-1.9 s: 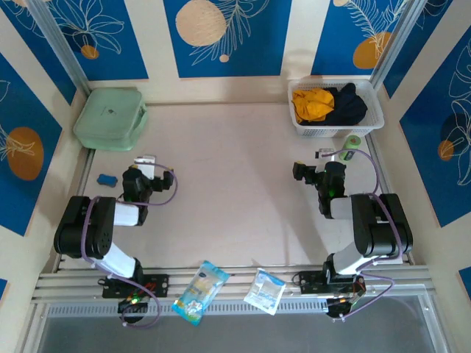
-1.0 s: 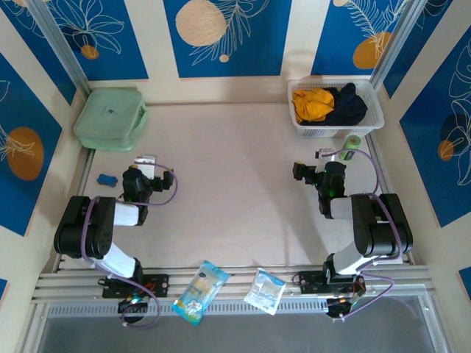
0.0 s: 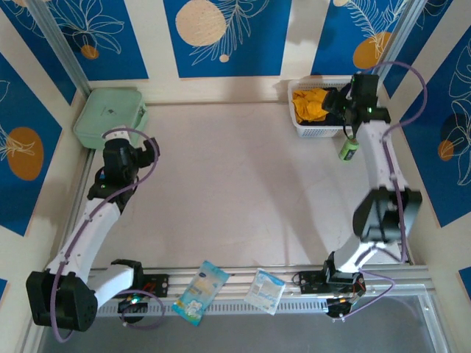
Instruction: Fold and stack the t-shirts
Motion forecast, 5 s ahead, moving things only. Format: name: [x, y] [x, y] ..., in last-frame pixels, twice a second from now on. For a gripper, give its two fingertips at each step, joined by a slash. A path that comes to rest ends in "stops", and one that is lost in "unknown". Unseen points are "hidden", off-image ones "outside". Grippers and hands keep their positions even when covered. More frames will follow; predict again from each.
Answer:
orange t-shirt: [313, 104] [313, 104] [313, 104] [310, 91] [295, 70] [238, 124] [219, 183] [220, 190] [221, 190] [226, 187] [221, 176]
robot's left gripper: [122, 150]/[149, 141] [137, 163]/[162, 156] [137, 163]/[163, 156] [137, 164]/[163, 157] [131, 157]/[158, 151] [113, 154]/[144, 146] [121, 178]/[151, 171] [147, 209]/[171, 199] [186, 207]/[204, 200] [207, 189]/[207, 189] [195, 156]/[196, 156]
robot's right gripper: [330, 103]/[353, 110] [312, 114]/[331, 120] [311, 106]/[325, 111] [316, 100]/[316, 100] [298, 44]/[298, 45] [235, 84]/[236, 84] [247, 183]/[263, 184] [235, 198]/[256, 187] [251, 196]/[266, 190] [266, 195]/[282, 192] [264, 185]/[264, 185]

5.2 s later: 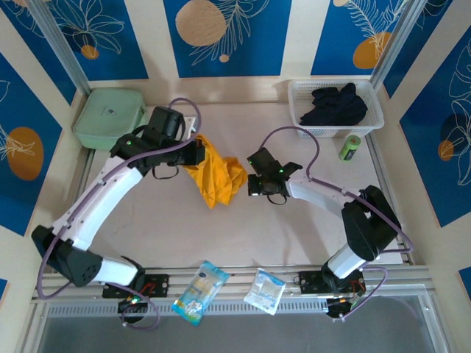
orange t-shirt: [215, 171] [237, 188] [244, 193] [249, 198] [243, 199] [238, 200] [233, 205] [230, 211] [228, 213] [224, 215] [222, 213]
robot's left gripper: [203, 154]/[204, 154] [265, 184]/[266, 185] [230, 178]/[255, 188] [202, 179]/[224, 181] [217, 177]/[218, 177] [211, 166]/[212, 166] [199, 194]/[200, 194] [193, 205]/[196, 205] [190, 209]/[190, 209] [180, 215]/[189, 214] [185, 216]/[187, 215]
robot's right gripper: [258, 186]/[258, 186] [301, 189]/[306, 190] [311, 168]/[333, 188] [316, 112]/[333, 138] [310, 97]/[329, 122] [302, 148]/[322, 165] [251, 182]/[269, 183] [224, 185]/[238, 182] [234, 188]/[234, 188] [252, 158]/[255, 158] [230, 199]/[247, 195]

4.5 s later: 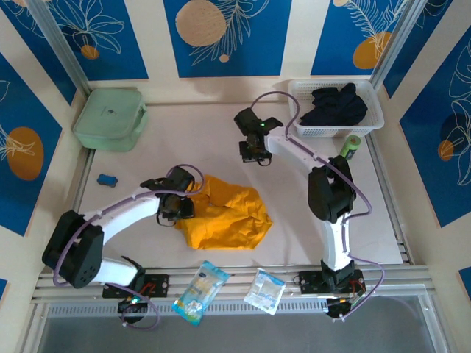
orange t-shirt: [224, 215] [222, 213] [220, 211] [219, 208] [219, 205] [222, 199] [227, 191] [232, 183] [236, 182] [239, 181] [241, 180]
robot's left gripper: [180, 215]/[189, 214] [185, 216]/[187, 215] [185, 215]/[185, 215] [185, 222]/[193, 221] [162, 201]/[189, 196] [160, 208]/[181, 200] [179, 198]/[180, 197] [175, 164]/[176, 164] [169, 166]/[192, 160] [163, 190]/[184, 184] [173, 168]/[191, 162]
robot's right gripper: [251, 158]/[255, 158] [231, 199]/[247, 195] [242, 179]/[242, 179] [262, 136]/[267, 136] [252, 164]/[267, 164] [251, 194]/[263, 194] [254, 201]/[254, 201] [294, 196]/[294, 196] [304, 187]/[317, 188] [242, 197]/[255, 195] [228, 209]/[239, 207]

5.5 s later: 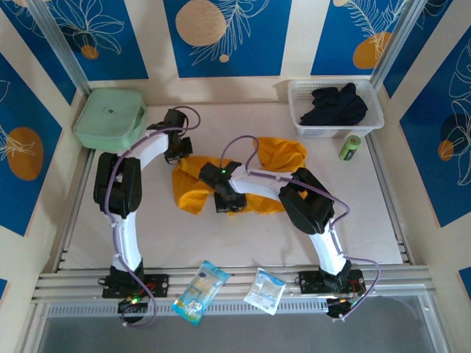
orange t-shirt: [239, 179] [233, 165] [229, 175] [218, 185] [216, 185] [216, 185] [223, 181] [228, 180] [233, 179] stops
robot's left gripper: [183, 155]/[183, 154] [179, 121]/[179, 121] [163, 154]/[165, 154] [146, 220]/[171, 214] [155, 188]/[176, 183] [160, 186]/[176, 183] [167, 169]/[180, 167] [173, 154]/[186, 153] [158, 140]/[181, 137] [160, 173]/[180, 172] [159, 174]/[178, 173]
robot's right gripper: [233, 208]/[233, 208] [253, 189]/[253, 189] [269, 198]/[269, 198] [262, 201]/[262, 201] [263, 201]/[278, 202] [275, 207]/[285, 209] [291, 201]/[291, 201] [323, 185]/[323, 185] [309, 185]/[323, 187] [277, 212]/[291, 213] [279, 211]/[279, 211]

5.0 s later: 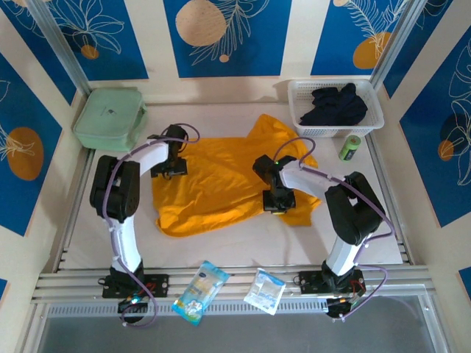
robot's left gripper: [159, 174]/[178, 173] [157, 171]/[176, 171] [153, 167]/[173, 167] [151, 168]/[172, 168] [151, 168]/[172, 168] [150, 172]/[171, 172] [150, 173]/[171, 173] [150, 173]/[171, 173] [150, 175]/[171, 175] [155, 174]/[176, 174] [157, 177]/[177, 177]
robot's right gripper: [279, 212]/[280, 212] [277, 172]/[277, 172] [279, 174]/[288, 172] [274, 177]/[283, 178] [271, 148]/[279, 149] [270, 171]/[279, 171] [273, 171]/[282, 172] [277, 169]/[277, 169] [277, 177]/[278, 177] [271, 231]/[271, 231] [265, 233]/[277, 234]

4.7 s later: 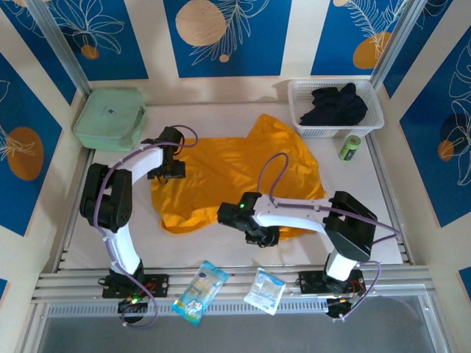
robot's left gripper: [156, 175]/[177, 175] [157, 177]/[177, 177] [158, 177]/[179, 177] [159, 178]/[179, 177] [160, 179]/[180, 179] [161, 176]/[181, 176] [162, 174]/[182, 174] [161, 174]/[183, 174] [152, 171]/[176, 171] [142, 205]/[161, 201] [149, 221]/[160, 217]
robot's right gripper: [269, 238]/[272, 238] [283, 229]/[293, 231] [301, 227]/[310, 233] [297, 229]/[303, 232] [298, 233]/[298, 233] [299, 245]/[299, 245] [295, 257]/[295, 257] [277, 252]/[287, 257] [291, 212]/[299, 218] [287, 196]/[288, 196] [285, 203]/[286, 203]

